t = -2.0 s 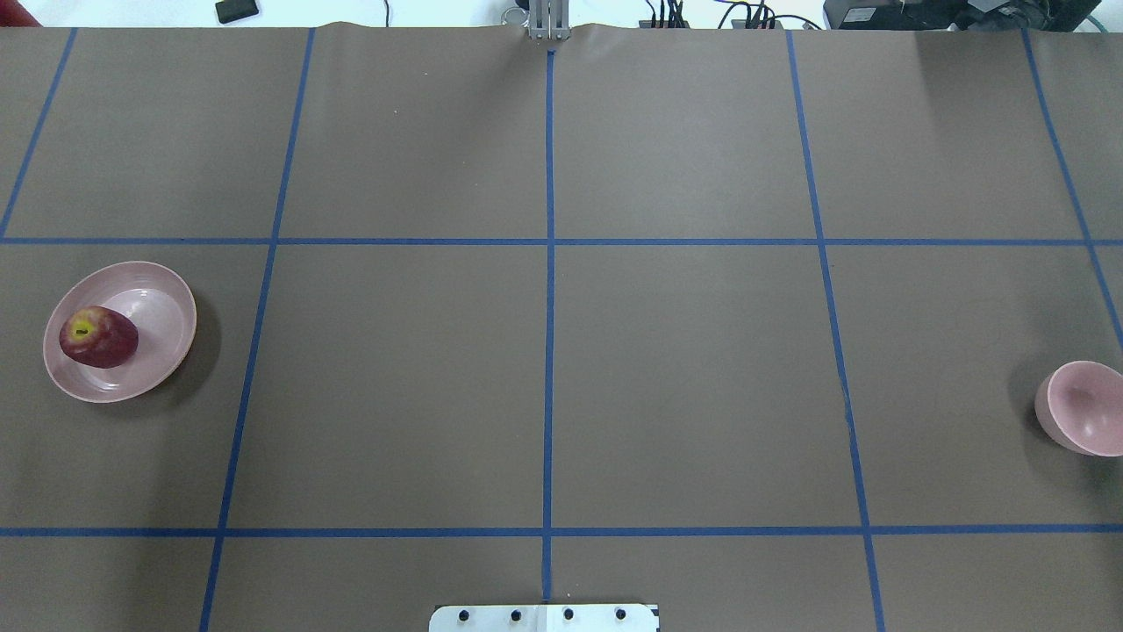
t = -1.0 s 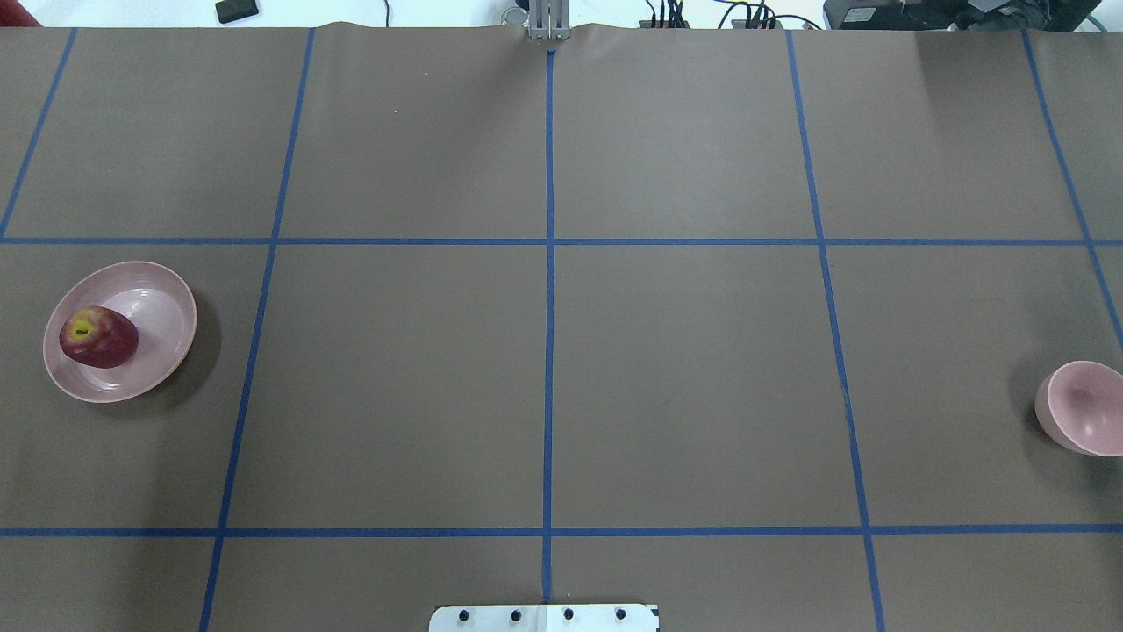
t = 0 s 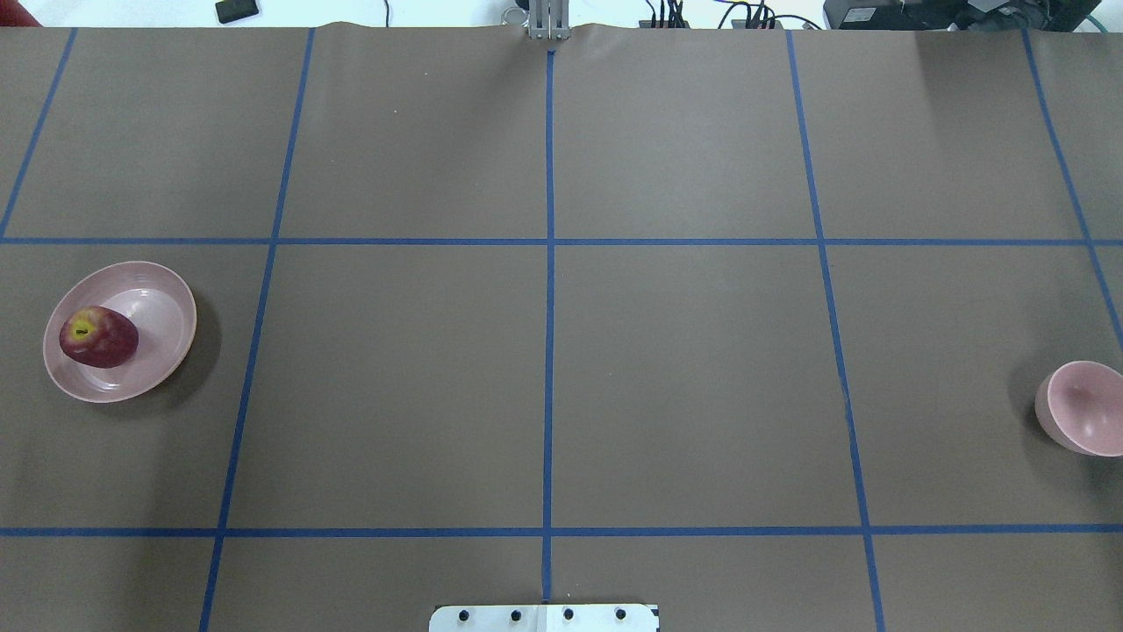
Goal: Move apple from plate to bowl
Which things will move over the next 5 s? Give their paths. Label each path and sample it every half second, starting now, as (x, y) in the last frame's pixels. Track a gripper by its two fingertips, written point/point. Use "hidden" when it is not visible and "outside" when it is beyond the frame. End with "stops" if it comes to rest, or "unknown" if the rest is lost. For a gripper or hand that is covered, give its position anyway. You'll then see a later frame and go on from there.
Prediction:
small pink bowl: (1084, 409) (1084, 409) (1083, 411) (1079, 413) (1079, 413) (1079, 413) (1058, 396) (950, 359) (696, 338) (509, 325) (530, 336)
robot's right gripper: outside outside (1121, 383)/outside outside (1117, 412)/outside (1100, 410)/outside (1098, 400)/(1101, 400) (997, 354)/(999, 354) (716, 331)/(718, 332) (556, 339)/(559, 340) (571, 348)/(574, 349)

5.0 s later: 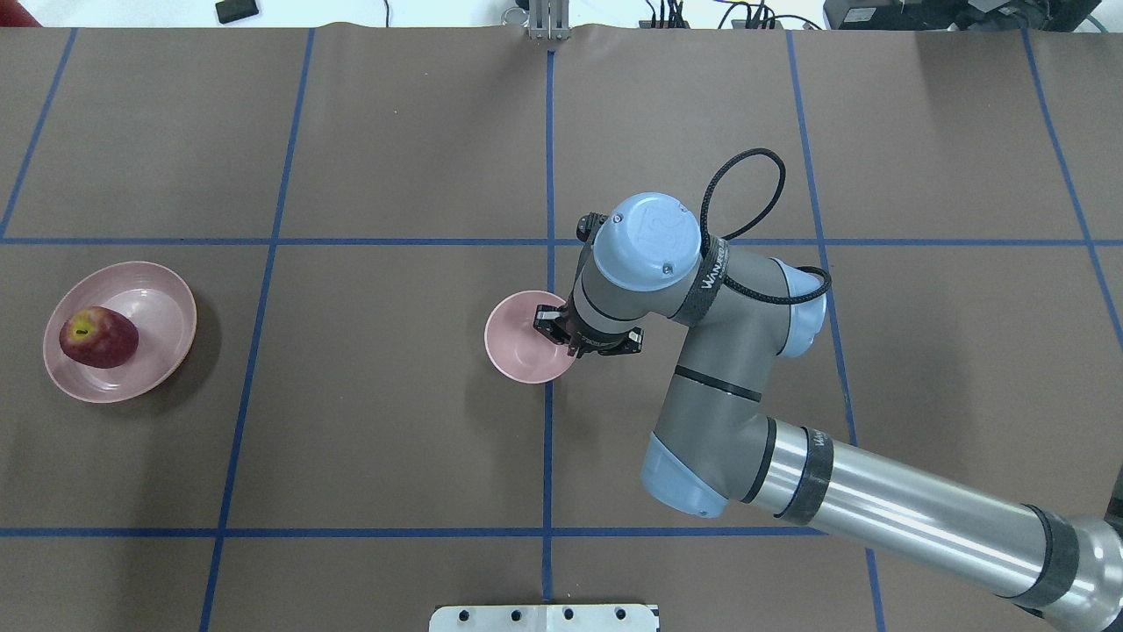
red apple: (98, 335) (98, 335) (98, 335) (98, 335) (97, 338) (145, 331) (340, 309) (466, 313) (534, 327) (537, 334) (542, 342)
robot's left gripper: outside outside (26, 286)/(93, 289) (65, 319)/(130, 324) (69, 334)/(127, 337) (117, 327)/(175, 328) (302, 300)/(364, 295) (474, 301)/(534, 295) (505, 325)/(564, 321) (507, 330)/(566, 326) (498, 328)/(565, 322)
robot's right gripper: (573, 348)/(576, 349) (569, 345)/(596, 352) (592, 335)/(656, 352) (599, 335)/(664, 352) (607, 334)/(672, 351) (707, 297)/(773, 313) (922, 274)/(987, 275) (1007, 281)/(1072, 275) (1015, 281)/(1079, 274) stops

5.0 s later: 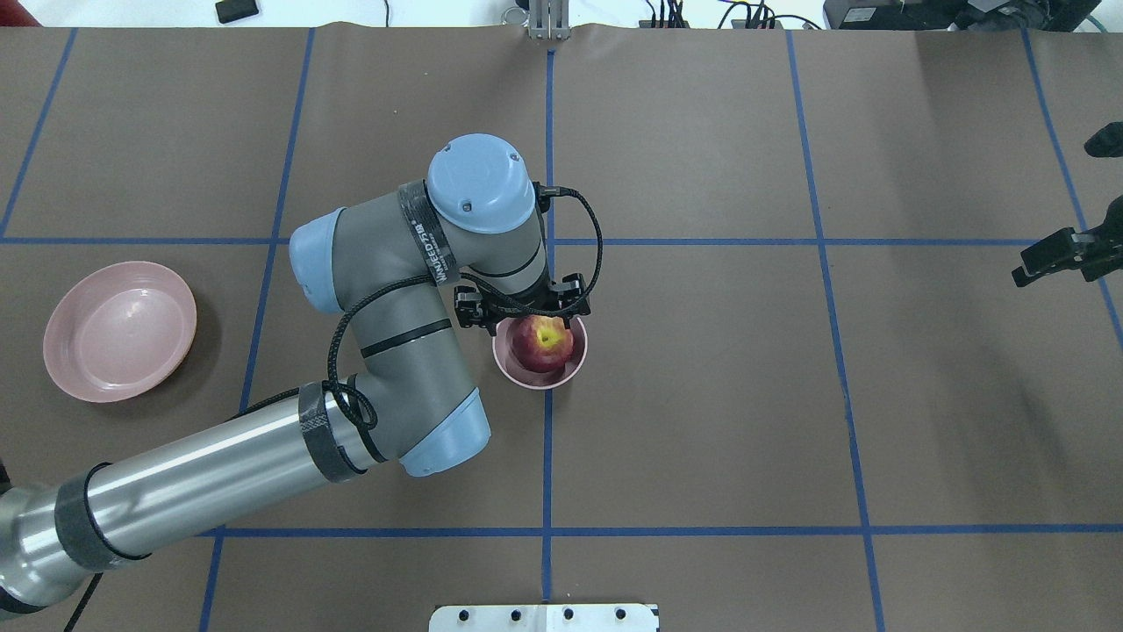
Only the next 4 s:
robot's left gripper: (497, 328)/(565, 322) (390, 337)/(463, 333) (118, 280)/(195, 298) outside/(18, 262) outside outside outside stops
robot's right gripper: (1019, 280)/(1083, 274) (1027, 278)/(1092, 273) (1057, 266)/(1121, 260) (1096, 231)/outside (1116, 223)/outside (1117, 226)/outside stops

